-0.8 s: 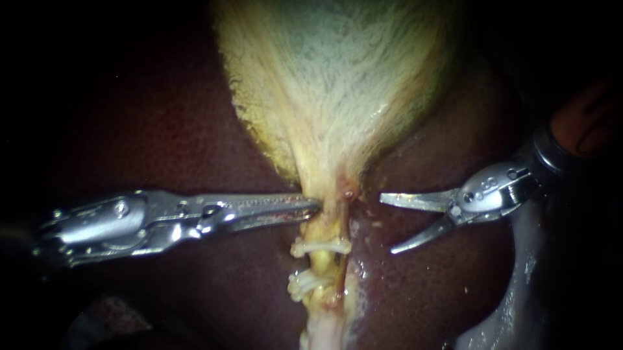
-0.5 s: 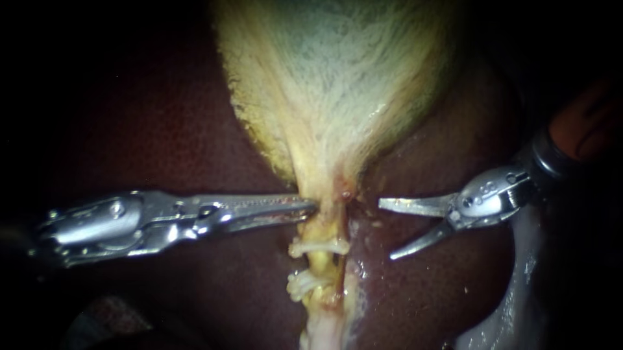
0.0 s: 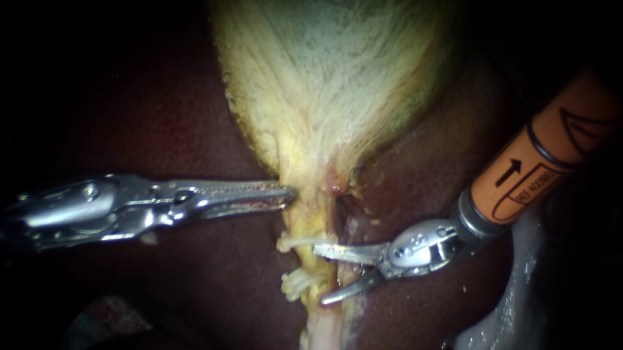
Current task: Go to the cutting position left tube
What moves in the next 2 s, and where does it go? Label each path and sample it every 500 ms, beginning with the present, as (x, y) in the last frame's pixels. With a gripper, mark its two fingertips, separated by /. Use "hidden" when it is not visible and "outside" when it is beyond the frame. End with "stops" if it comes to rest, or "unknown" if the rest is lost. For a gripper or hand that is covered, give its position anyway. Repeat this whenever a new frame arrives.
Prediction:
yellow duct with white clips: (311, 255) (311, 258) (310, 261) (305, 262) (302, 264)
right gripper: (314, 250)/(322, 301) (312, 249)/(319, 299) (310, 247)/(315, 297) (287, 252)/(295, 303) (263, 255)/(273, 305)

